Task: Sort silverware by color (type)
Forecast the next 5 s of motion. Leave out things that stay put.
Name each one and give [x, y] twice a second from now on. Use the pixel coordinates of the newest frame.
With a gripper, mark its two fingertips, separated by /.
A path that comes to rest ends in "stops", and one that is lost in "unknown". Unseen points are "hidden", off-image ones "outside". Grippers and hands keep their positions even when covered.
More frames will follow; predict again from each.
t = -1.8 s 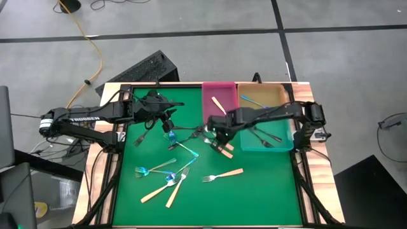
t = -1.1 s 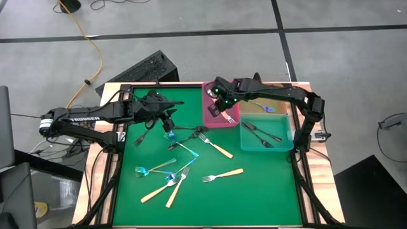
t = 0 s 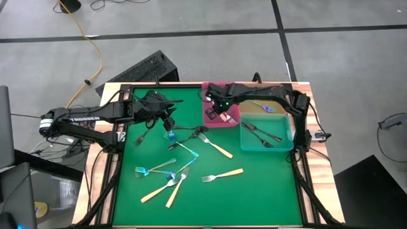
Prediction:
robot's left gripper: [174, 105]/[176, 108] [174, 105]/[176, 108] [174, 105]/[176, 108] [174, 105]/[176, 107] [174, 105]/[176, 108] [174, 105]/[176, 108] [171, 109]/[173, 112] [168, 123]/[168, 126] [166, 125]/[168, 127] [171, 124]/[175, 126] [168, 120]/[173, 121]

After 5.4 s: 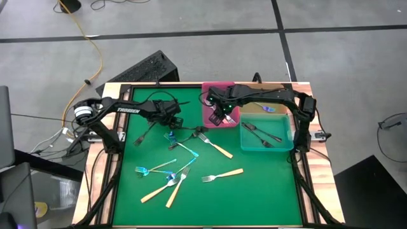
iridescent blue fork: [172, 128] [167, 126] [173, 106] [179, 90] [183, 84] [185, 85] [186, 87] [187, 88] [188, 90] [191, 88] [194, 82]
iridescent blue fork: [181, 145] [164, 138] [161, 137] stops
robot's left gripper: [168, 123]/[173, 125] [170, 123]/[170, 123] [175, 105]/[175, 105] [182, 79]/[182, 79] [186, 82]/[186, 82] [185, 82]/[185, 82] [185, 83]/[185, 83] [185, 85]/[185, 85] [190, 86]/[190, 86] [191, 87]/[191, 87] [193, 85]/[193, 88]
robot's right gripper: [218, 116]/[222, 112] [217, 116]/[221, 111] [212, 110]/[216, 106] [204, 94]/[207, 89] [194, 94]/[195, 88] [190, 98]/[190, 92] [186, 99]/[186, 91] [186, 98]/[186, 91] [186, 100]/[186, 92] [186, 98]/[186, 97] [187, 94]/[187, 93]

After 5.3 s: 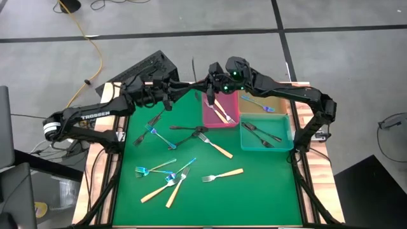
iridescent blue fork: [195, 79] [216, 74] [240, 76] [252, 90] [261, 97] [262, 99] [260, 99] [260, 100] [258, 100] stops
robot's left gripper: [188, 84]/[189, 87] [181, 90]/[183, 93] [177, 93]/[180, 95] [176, 94]/[179, 96] [175, 91]/[178, 94] stops
robot's right gripper: [192, 86]/[192, 85] [214, 78]/[214, 78] [241, 81]/[242, 81] [255, 95]/[255, 95] [266, 101]/[267, 100] [268, 103]/[268, 102] [265, 102]/[265, 102] [265, 102]/[266, 102] [263, 104]/[264, 103] stops

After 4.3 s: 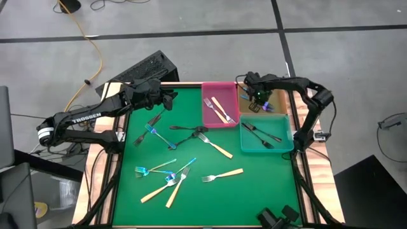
robot's left gripper: [174, 91]/[178, 93] [174, 91]/[178, 93] [174, 91]/[178, 93] [174, 91]/[178, 93] [174, 91]/[178, 93] [175, 92]/[178, 94] [179, 100]/[182, 103] [183, 106]/[184, 109] [183, 124]/[183, 128] [175, 120]/[177, 124] [180, 126]/[182, 132]
robot's right gripper: [263, 103]/[264, 102] [263, 104]/[263, 103] [261, 105]/[263, 102] [260, 106]/[262, 104] [261, 106]/[263, 104] [259, 97]/[261, 95] [248, 82]/[250, 80] [266, 69]/[268, 66] [284, 88]/[286, 85] [279, 94]/[280, 91] [274, 97]/[276, 95]

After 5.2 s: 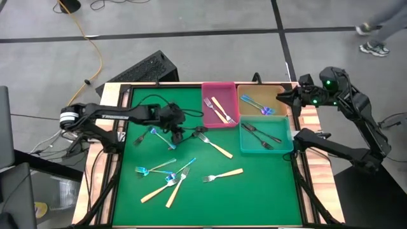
black fork: [189, 128] [189, 128] [189, 129] [189, 131] [189, 128] [194, 114] [199, 97] [202, 90] stops
robot's left gripper: [183, 124]/[185, 131] [188, 123]/[189, 131] [188, 127]/[188, 133] [187, 130]/[187, 130] [187, 132]/[187, 132] [198, 108]/[198, 108] [201, 95]/[201, 95] stops
robot's right gripper: [274, 98]/[275, 95] [274, 98]/[275, 95] [274, 98]/[275, 95] [274, 98]/[275, 96] [274, 98]/[275, 96] [270, 92]/[271, 90] [248, 84]/[249, 80] [215, 89]/[217, 80] [199, 91]/[199, 82] [196, 93]/[196, 86] [196, 90]/[196, 89]

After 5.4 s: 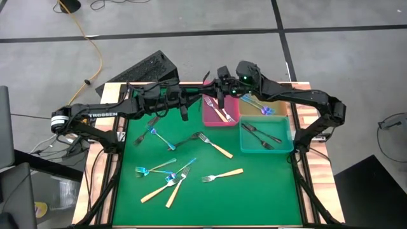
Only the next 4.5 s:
black fork: [203, 90] [228, 94] [257, 119] [269, 131] [270, 136] [268, 138] stops
robot's left gripper: [200, 93]/[201, 95] [197, 100]/[199, 104] [195, 103]/[198, 107] [195, 101]/[197, 105] stops
robot's right gripper: [198, 90]/[198, 89] [223, 94]/[223, 93] [253, 118]/[254, 117] [265, 130]/[265, 129] [263, 133]/[264, 133] [263, 135]/[264, 135] [265, 136]/[265, 135] [262, 135]/[262, 134] stops

